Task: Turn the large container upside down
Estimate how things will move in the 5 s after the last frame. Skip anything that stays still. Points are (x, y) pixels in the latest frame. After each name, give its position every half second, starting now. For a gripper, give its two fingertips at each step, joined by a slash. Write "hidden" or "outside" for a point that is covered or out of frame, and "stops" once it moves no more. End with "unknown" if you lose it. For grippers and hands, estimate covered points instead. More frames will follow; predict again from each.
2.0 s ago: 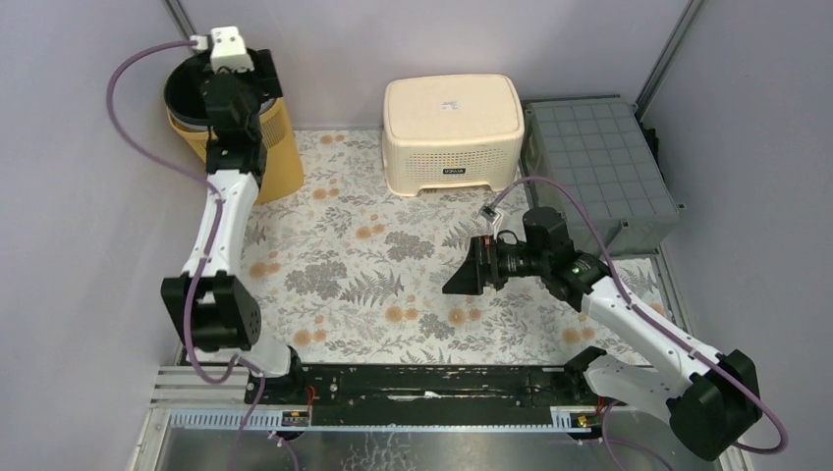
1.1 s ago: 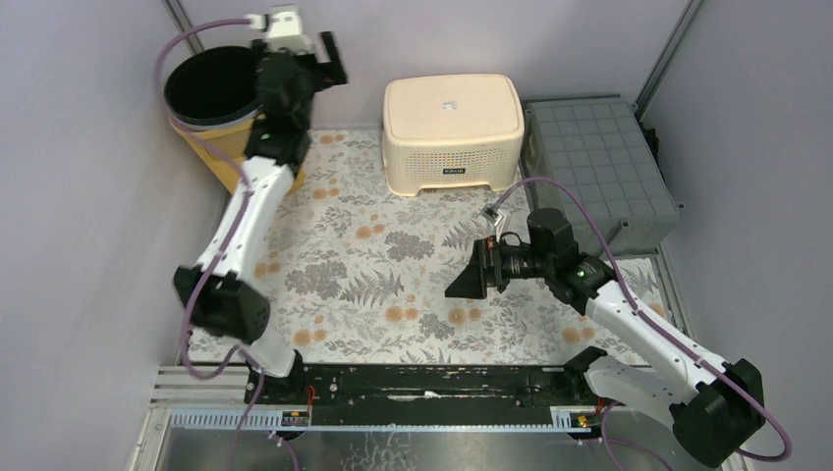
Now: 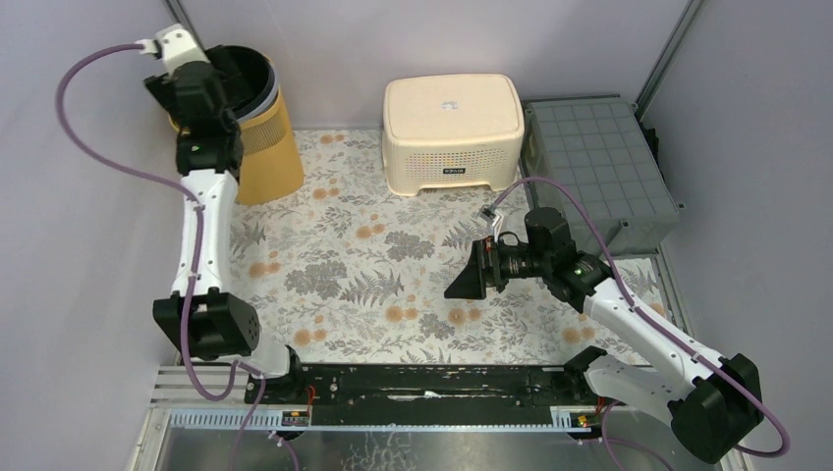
yellow mesh basket: (243, 140) (243, 140) (243, 140) (243, 140) (241, 142) (239, 143) (245, 153) (255, 162) (266, 172) (299, 193) (351, 218)
black bucket: (232, 116) (232, 116) (232, 116) (232, 116) (230, 118) (229, 120) (235, 130) (246, 139) (256, 148) (293, 173) (346, 198)
light grey bucket: (237, 126) (237, 126) (237, 126) (237, 126) (235, 128) (233, 130) (239, 140) (249, 149) (260, 158) (296, 182) (348, 207)
robot's left gripper: (183, 92)/(225, 70) (226, 72)/(270, 58) (262, 76)/(301, 67) (252, 81)/(291, 71) (249, 85)/(288, 78) (261, 83)/(276, 80) (274, 89)/(279, 87) (283, 98)/(288, 97) (295, 109)/(299, 109) (340, 149)/(346, 149) (388, 191)/(394, 191)

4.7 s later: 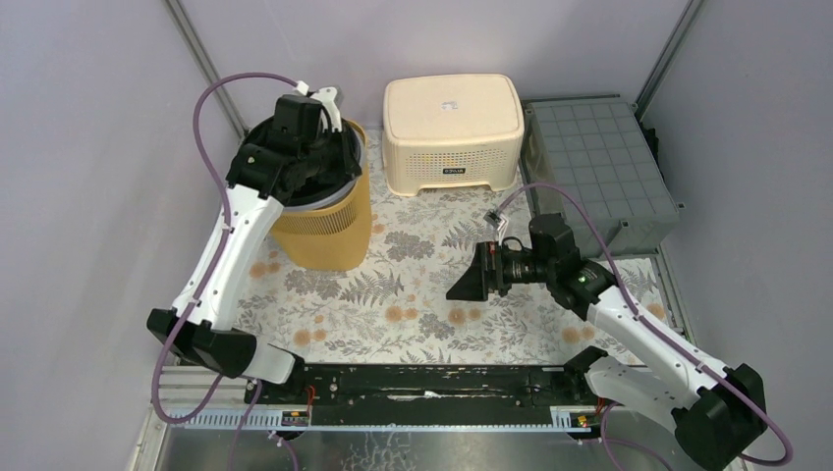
yellow mesh basket: (316, 204) (381, 230) (385, 232) stops
black bucket: (311, 186) (376, 209) (380, 211) stops
light grey bucket: (314, 194) (378, 218) (382, 220) stops
robot's left gripper: (358, 170)/(364, 170) (411, 217)/(423, 220) (384, 227)/(418, 239) (363, 214)/(398, 229) (327, 185)/(373, 189) (327, 199)/(363, 198) (321, 193)/(359, 191) (306, 202)/(345, 200) (318, 209)/(343, 208) (320, 208)/(337, 208) (324, 200)/(332, 199)
robot's right gripper: (447, 294)/(462, 290) (440, 269)/(461, 269) (449, 226)/(475, 228) (450, 204)/(483, 205) (445, 143)/(462, 140) (449, 168)/(470, 163) (439, 155)/(457, 148) (424, 162)/(441, 155) (423, 163)/(436, 158) (421, 164)/(432, 159) (428, 163)/(434, 161)

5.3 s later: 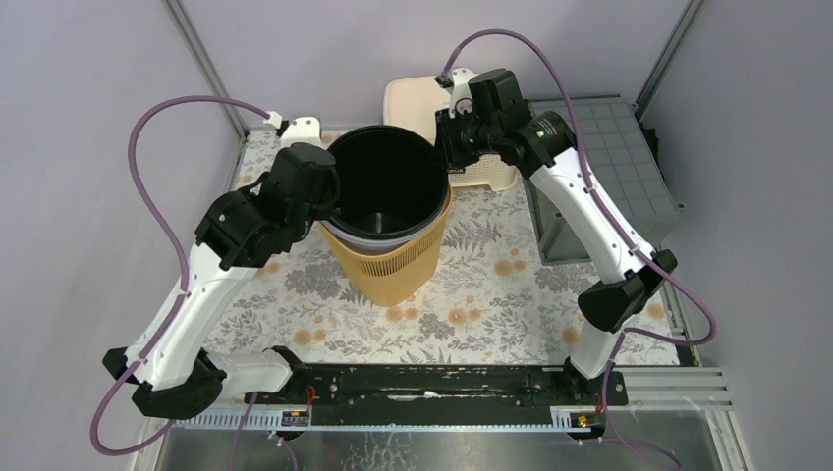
black bucket: (385, 203) (388, 195) (388, 191) (387, 177) (388, 170) (388, 171) (387, 172) (385, 174) (392, 173) (398, 165) (399, 157)
robot's left gripper: (324, 192)/(332, 192) (324, 184)/(332, 184) (324, 182)/(332, 182) (316, 163)/(339, 165) (317, 132)/(345, 139) (299, 116)/(336, 117) (322, 154)/(355, 155) (322, 157)/(346, 157) (332, 145)/(356, 145) (330, 123)/(369, 126) (286, 111)/(332, 119)
robot's right gripper: (431, 159)/(436, 157) (428, 150)/(440, 146) (433, 147)/(440, 145) (440, 127)/(446, 126) (437, 119)/(442, 117) (446, 116)/(450, 114) (444, 117)/(449, 115) (438, 123)/(450, 117) (436, 135)/(452, 128) (444, 127)/(445, 126) (444, 120)/(446, 119)

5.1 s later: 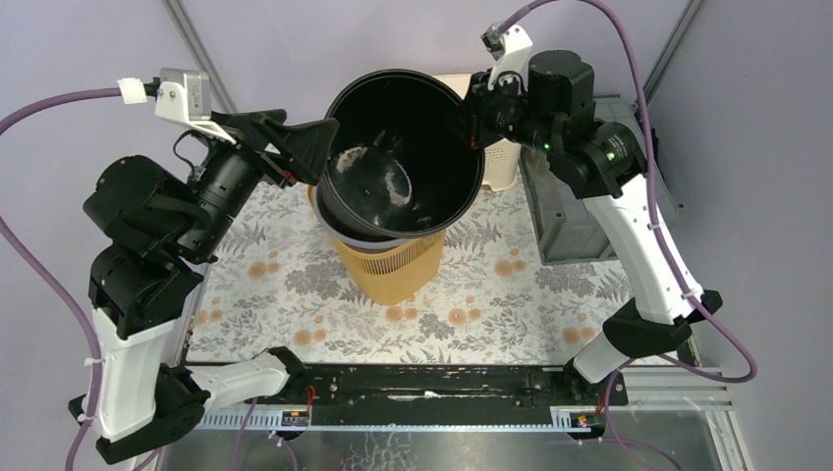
black bucket: (400, 156) (433, 146) (489, 139) (515, 144) (504, 158) (501, 165) (494, 180) (496, 203) (502, 210) stops
light grey bucket: (381, 216) (379, 212) (380, 210) (379, 210) (378, 210) (374, 210) (365, 212) (363, 212) (364, 212) (365, 212) (371, 209)
robot's left gripper: (287, 111)/(333, 119) (294, 108)/(339, 118) (283, 113)/(328, 118) (316, 127)/(364, 130) (316, 142)/(366, 144) (310, 157)/(359, 158) (304, 167)/(351, 168) (295, 176)/(341, 177) (294, 185)/(337, 186) (297, 191)/(334, 192) (304, 193)/(328, 194)
robot's right gripper: (446, 118)/(448, 117) (491, 101)/(494, 100) (590, 92)/(593, 91) (584, 113)/(587, 112) (564, 131)/(566, 131) (550, 145)/(552, 145) (545, 155)/(547, 155) (544, 176)/(552, 177) (531, 168)/(560, 173) (527, 161)/(556, 166) (524, 157)/(552, 162)

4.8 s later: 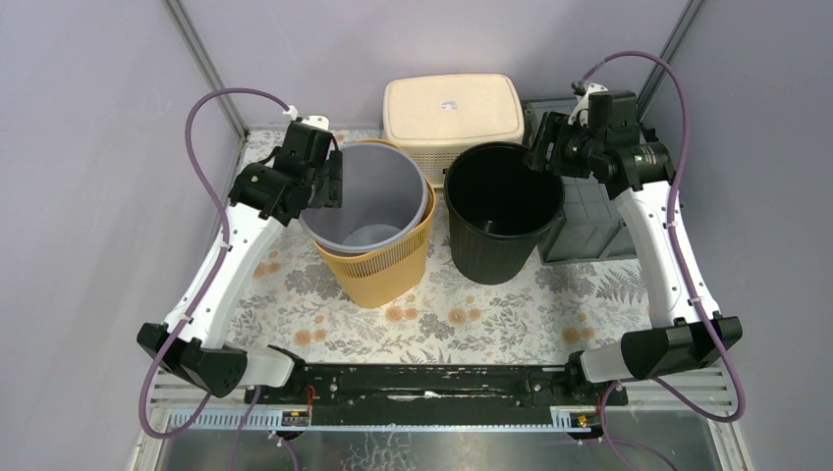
yellow mesh basket: (372, 225) (380, 225) (378, 221) (379, 216) (378, 215) (378, 214) (377, 213) (379, 213) (388, 209) (400, 205) (412, 188)
black bucket: (504, 210) (504, 210) (504, 210) (504, 210) (504, 210) (504, 210) (504, 210) (504, 210) (506, 209) (516, 208) (528, 200)
light grey bucket: (366, 212) (379, 204) (377, 193) (376, 170) (311, 147) (244, 125) (193, 114) (227, 155) (256, 172) (275, 204) (296, 190)
robot's left gripper: (300, 192)/(334, 193) (318, 188)/(320, 188) (319, 178)/(322, 178) (310, 151)/(313, 151) (284, 129)/(287, 129) (210, 127)/(213, 126) (103, 154)/(106, 151) (162, 190)/(165, 188) (203, 203)/(206, 201) (221, 231)/(224, 229) (242, 206)/(244, 204)
robot's right gripper: (525, 159)/(554, 164) (522, 156)/(550, 162) (523, 154)/(550, 159) (523, 153)/(550, 159) (523, 153)/(550, 159) (521, 153)/(547, 159) (514, 152)/(539, 158) (490, 161)/(514, 164) (480, 168)/(504, 170) stops

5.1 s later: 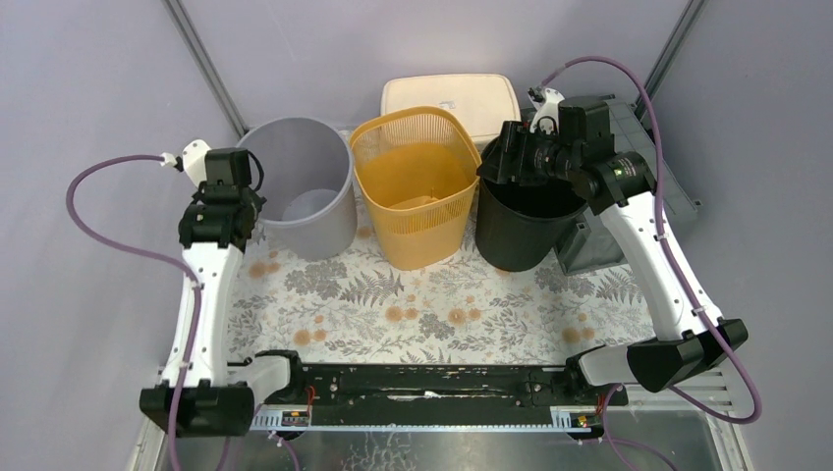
yellow mesh basket: (414, 186) (413, 186) (411, 186) (411, 186) (412, 186) (417, 195) (406, 208) (363, 226) (336, 229) stops
light grey bucket: (299, 187) (295, 177) (295, 176) (295, 176) (295, 176) (295, 176) (294, 174) (290, 169) (285, 158) stops
robot's left gripper: (243, 201)/(245, 199) (241, 180)/(244, 177) (232, 170)/(248, 156) (226, 158)/(258, 131) (229, 159)/(264, 133) (235, 179)/(271, 157) (239, 187)/(276, 165) (229, 190)/(267, 168) (223, 193)/(262, 171) (225, 193)/(264, 171) (242, 181)/(280, 162)
robot's right gripper: (478, 170)/(504, 171) (478, 171)/(503, 172) (447, 193)/(471, 186) (414, 211)/(440, 191) (387, 224)/(410, 198) (377, 219)/(379, 217) (365, 248)/(366, 245) (320, 290)/(320, 287) (284, 273)/(292, 236) (335, 273)/(350, 224) (402, 314)/(427, 284)

